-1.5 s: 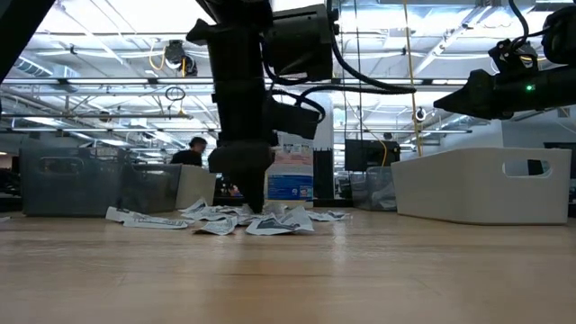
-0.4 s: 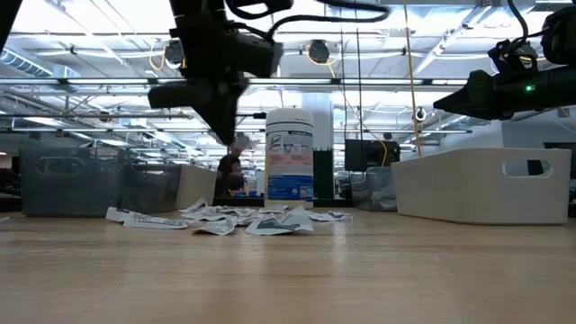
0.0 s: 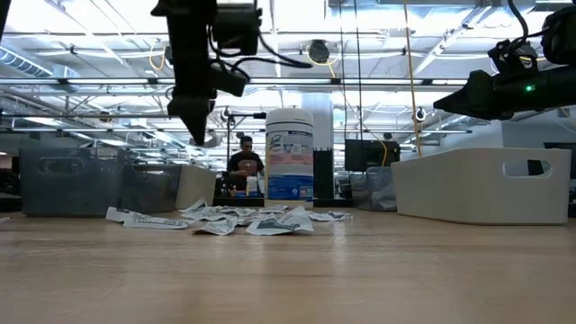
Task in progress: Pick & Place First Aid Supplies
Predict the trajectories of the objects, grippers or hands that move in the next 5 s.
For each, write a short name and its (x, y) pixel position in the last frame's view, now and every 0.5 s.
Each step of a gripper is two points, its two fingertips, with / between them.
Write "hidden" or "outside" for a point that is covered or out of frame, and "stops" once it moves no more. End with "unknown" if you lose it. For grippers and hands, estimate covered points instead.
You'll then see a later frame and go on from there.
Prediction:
robot's left gripper: (201, 144)/(201, 144) (189, 153)/(189, 153) (187, 176)/(187, 176) (184, 176)/(187, 179) (185, 161)/(194, 164) (209, 149)/(219, 147) (256, 150)/(267, 145) (276, 157)/(287, 154) (268, 190)/(278, 192) (267, 209)/(272, 212) (262, 213)/(262, 213)

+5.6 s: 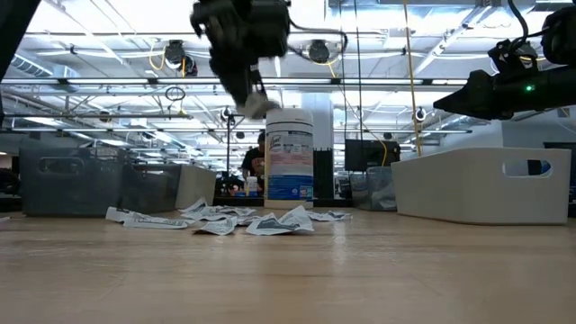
small white printed packet: (257, 106) (246, 114) (231, 125) (206, 138) (184, 157) hidden hidden hidden hidden hidden hidden
robot's left gripper: (246, 105)/(246, 105) (241, 75)/(241, 75) (223, 124)/(223, 124) (202, 136)/(202, 136) (181, 152)/(181, 152) (173, 189)/(173, 189) (170, 183)/(177, 185) (180, 162)/(190, 162) (201, 156)/(210, 155) (206, 144)/(208, 136) (234, 141)/(238, 131)

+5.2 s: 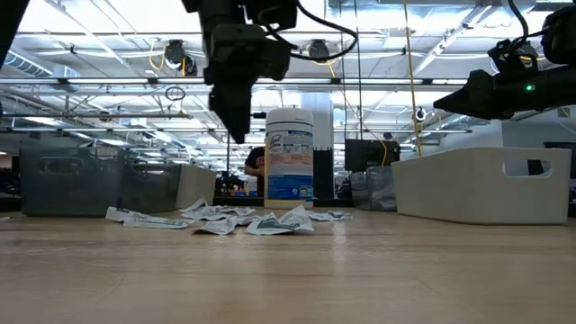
small white printed packet: (327, 216) (327, 216) (327, 216) (327, 215) (326, 211) (305, 192) (280, 168) (253, 155) (222, 159) (192, 163) hidden
robot's left gripper: (243, 144)/(247, 135) (294, 152)/(299, 145) (299, 191)/(303, 191) (312, 222)/(318, 226) (313, 226)/(313, 226) (286, 175)/(286, 175) (267, 149)/(267, 149) (244, 156)/(244, 156) (209, 147)/(209, 147) (185, 158)/(185, 158) (177, 192)/(177, 192)

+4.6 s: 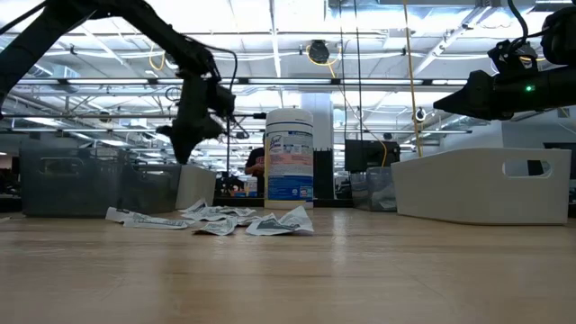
robot's left gripper: (181, 166)/(181, 166) (177, 192)/(179, 192) (173, 172)/(186, 173) (171, 156)/(184, 155) (195, 152)/(206, 150) (210, 137)/(208, 132) (196, 117)/(177, 105) (255, 132)/(242, 117) (276, 160)/(265, 152) (275, 218)/(262, 224) (279, 229)/(275, 231)

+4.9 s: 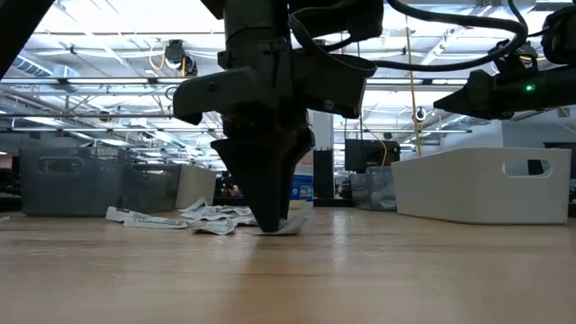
small white printed packet: (284, 222) (293, 193) (274, 141) (260, 123) (246, 143) (219, 149) (193, 154) hidden hidden hidden hidden
robot's left gripper: (281, 228)/(273, 232) (279, 198)/(279, 198) (261, 133)/(261, 133) (253, 131)/(253, 131) (239, 145)/(239, 145) (209, 149)/(210, 149) (182, 151)/(182, 151) (178, 182)/(178, 182) (170, 191)/(176, 192) (165, 156)/(176, 156) (150, 136)/(159, 134)

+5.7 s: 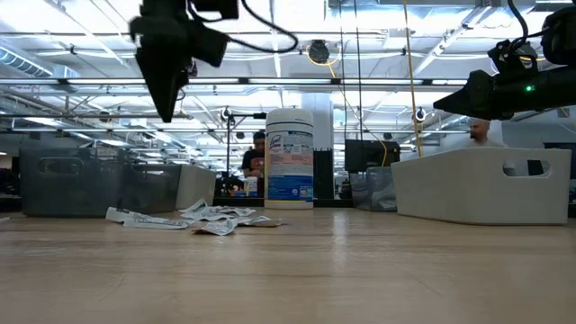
small white printed packet: (261, 221) (261, 221) (261, 221) (262, 221) (263, 221) (263, 219) (255, 184) (240, 130) (223, 122) (198, 131) (180, 137)
robot's left gripper: (166, 123)/(163, 118) (194, 120)/(183, 110) (234, 143)/(227, 132) (261, 153)/(256, 144) (263, 206)/(258, 209) (269, 224)/(266, 227) (267, 193)/(267, 193) (243, 125)/(243, 124) (228, 125)/(228, 125) (194, 133)/(195, 133) (179, 140)/(179, 140)

